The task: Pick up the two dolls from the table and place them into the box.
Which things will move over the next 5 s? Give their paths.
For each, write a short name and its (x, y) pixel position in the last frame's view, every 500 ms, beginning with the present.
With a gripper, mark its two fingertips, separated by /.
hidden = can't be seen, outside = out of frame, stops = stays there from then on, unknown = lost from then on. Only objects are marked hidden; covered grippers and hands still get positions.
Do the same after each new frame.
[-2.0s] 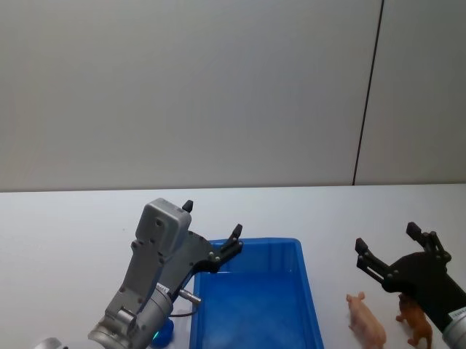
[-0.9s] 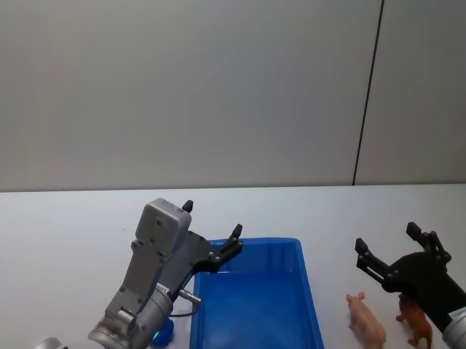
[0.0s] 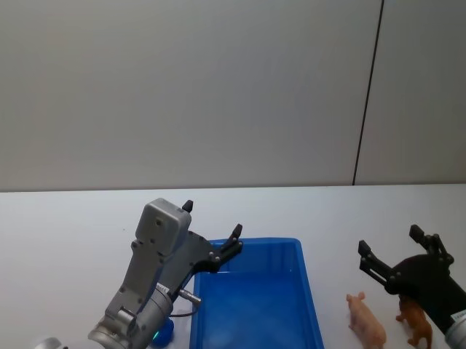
brown toy lion: (414, 316) (414, 316) (414, 316) (414, 315) (412, 315) (402, 296) (363, 267) (311, 252) (233, 302) (241, 314) (244, 316)
robot's right gripper: (361, 245)/(410, 230) (379, 265)/(428, 252) (399, 294)/(448, 282) (403, 316)/(449, 307) (400, 325)/(426, 320) (393, 310)/(408, 307) (363, 269)/(378, 265) (306, 254)/(319, 248) (252, 267)/(279, 251) (268, 270)/(307, 250) (313, 276)/(356, 258)

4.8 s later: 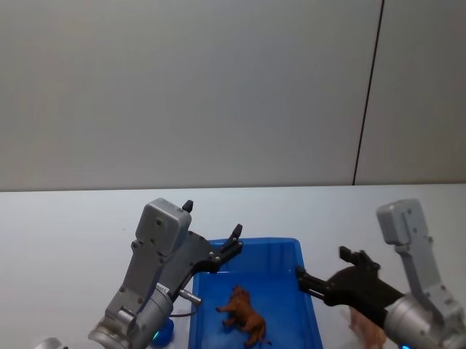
pink toy pig: (366, 322) (366, 322) (366, 322) (366, 322) (364, 307) (347, 288) (305, 262) (279, 265) (264, 287) (261, 292) (261, 292)
robot's right gripper: (294, 270)/(336, 251) (338, 292)/(384, 276) (354, 320)/(399, 305) (353, 338)/(385, 326) (358, 336)/(374, 330) (347, 298)/(363, 291) (303, 268)/(319, 259) (265, 265)/(294, 247) (283, 262)/(324, 240) (328, 258)/(375, 242) (347, 258)/(395, 244)

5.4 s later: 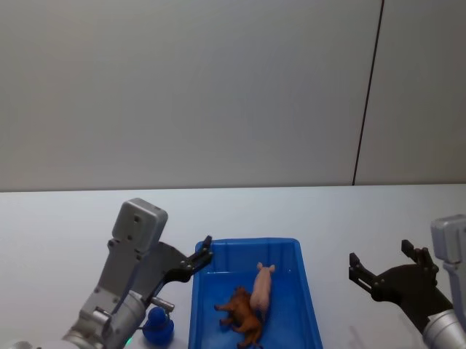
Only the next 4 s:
round blue toy: (158, 328) (158, 328) (158, 328) (157, 327) (156, 326) (154, 326) (175, 300) (196, 274) (217, 249)
robot's left gripper: (159, 219)/(205, 239) (134, 244)/(179, 262) (128, 267)/(172, 284) (127, 286)/(169, 302) (132, 299)/(168, 312) (146, 311)/(162, 316) (155, 295)/(165, 299) (175, 250)/(182, 254) (214, 224)/(229, 233)

